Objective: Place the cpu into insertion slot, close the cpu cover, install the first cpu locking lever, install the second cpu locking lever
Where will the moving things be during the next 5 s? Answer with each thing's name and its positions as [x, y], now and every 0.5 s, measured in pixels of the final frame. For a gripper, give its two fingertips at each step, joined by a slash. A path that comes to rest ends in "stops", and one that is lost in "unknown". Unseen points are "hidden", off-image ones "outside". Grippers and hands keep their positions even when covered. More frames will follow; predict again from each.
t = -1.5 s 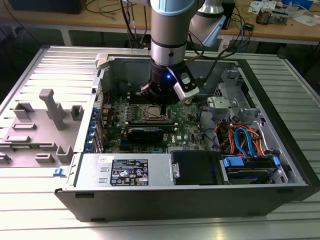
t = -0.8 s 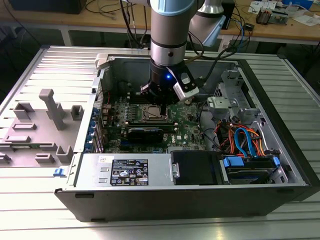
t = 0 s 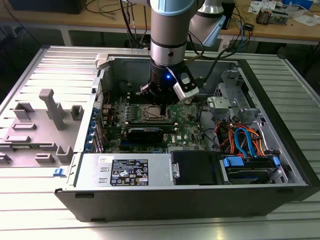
gripper: [163, 113]/[162, 113] [160, 114]/[160, 114] [156, 115]/[156, 115] [148, 117]/[148, 117] [148, 118]/[148, 118] [148, 119]/[148, 119] stops

